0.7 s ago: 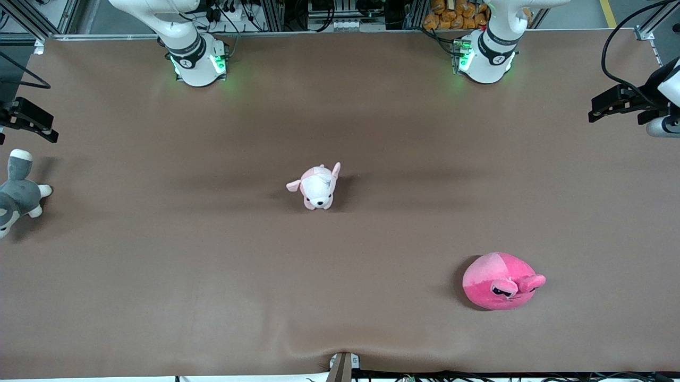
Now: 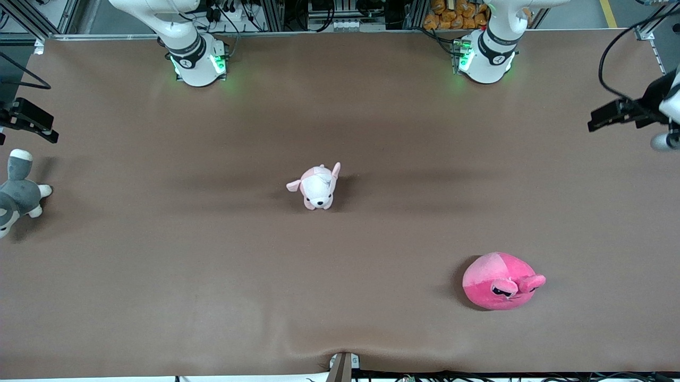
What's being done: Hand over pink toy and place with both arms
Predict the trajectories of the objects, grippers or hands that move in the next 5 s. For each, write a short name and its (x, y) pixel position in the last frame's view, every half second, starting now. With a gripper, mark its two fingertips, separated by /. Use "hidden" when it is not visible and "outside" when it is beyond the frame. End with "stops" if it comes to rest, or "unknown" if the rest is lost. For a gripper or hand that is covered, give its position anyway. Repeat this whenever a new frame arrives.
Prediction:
round bright pink plush toy: (500, 281) (500, 281) (500, 281) (500, 281) (500, 281) (500, 281) (500, 281) (508, 285) (490, 264) (445, 237) (394, 209)
robot's left gripper: (592, 131)/(637, 127) (571, 178)/(607, 161) (555, 218)/(579, 192) (546, 255)/(553, 222) (544, 280)/(538, 245) (543, 291)/(532, 257) (538, 292)/(529, 266) (535, 286)/(533, 281) (525, 269)/(523, 265) (470, 228)/(469, 223) (393, 192)/(393, 188)
robot's right gripper: (4, 141)/(54, 139) (4, 141)/(54, 139) (5, 141)/(55, 139) (13, 148)/(62, 146) (18, 166)/(64, 166) (28, 176)/(69, 179) (53, 172)/(84, 183) (107, 160)/(128, 185) (160, 149)/(171, 184) (233, 161)/(231, 201) (293, 172)/(286, 212)

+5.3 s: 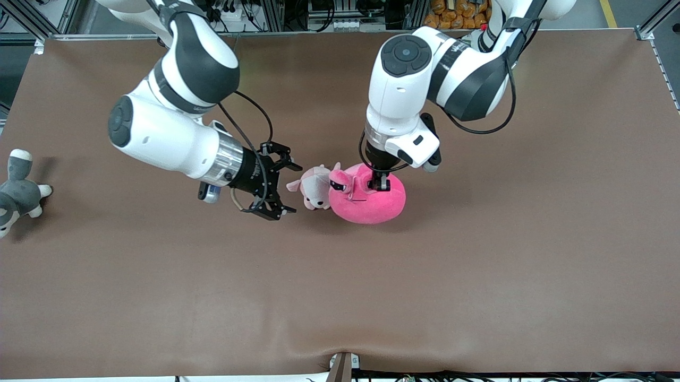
round bright pink plush toy: (367, 194) (342, 203) (341, 199) (328, 199) (279, 213) (194, 228) (164, 220) stops
robot's left gripper: (376, 185)/(376, 181) (353, 191)/(352, 187) (346, 187)/(345, 183) (346, 188)/(345, 184) (352, 202)/(350, 177) (404, 230)/(397, 195) (452, 235)/(453, 199) (503, 239)/(511, 203) (545, 211)/(567, 181) (564, 174)/(599, 154) (563, 133)/(605, 126)
robot's right gripper: (300, 171)/(294, 210) (319, 165)/(317, 202) (321, 179)/(319, 195) (315, 188)/(314, 194) (267, 198)/(266, 204) (167, 216)/(166, 222) (140, 210)/(141, 215) (139, 206)/(141, 212) (115, 183)/(127, 209) (101, 166)/(121, 193) (58, 131)/(99, 144)

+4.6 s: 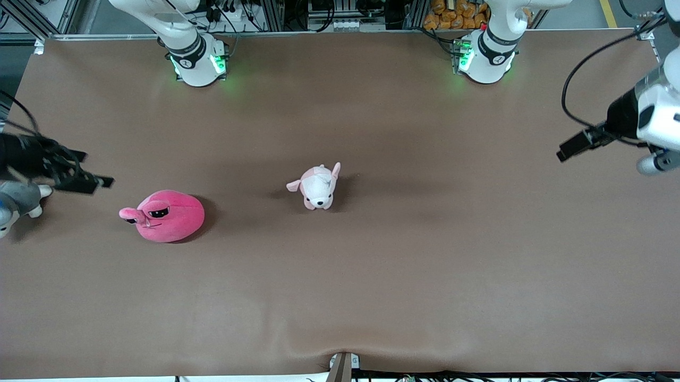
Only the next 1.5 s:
robot's left gripper: (564, 161)/(601, 145) (563, 129)/(606, 125) (561, 128)/(605, 127) (559, 124)/(605, 125)
robot's right gripper: (87, 158)/(112, 182) (58, 127)/(100, 139) (68, 126)/(109, 131) (39, 121)/(83, 127)

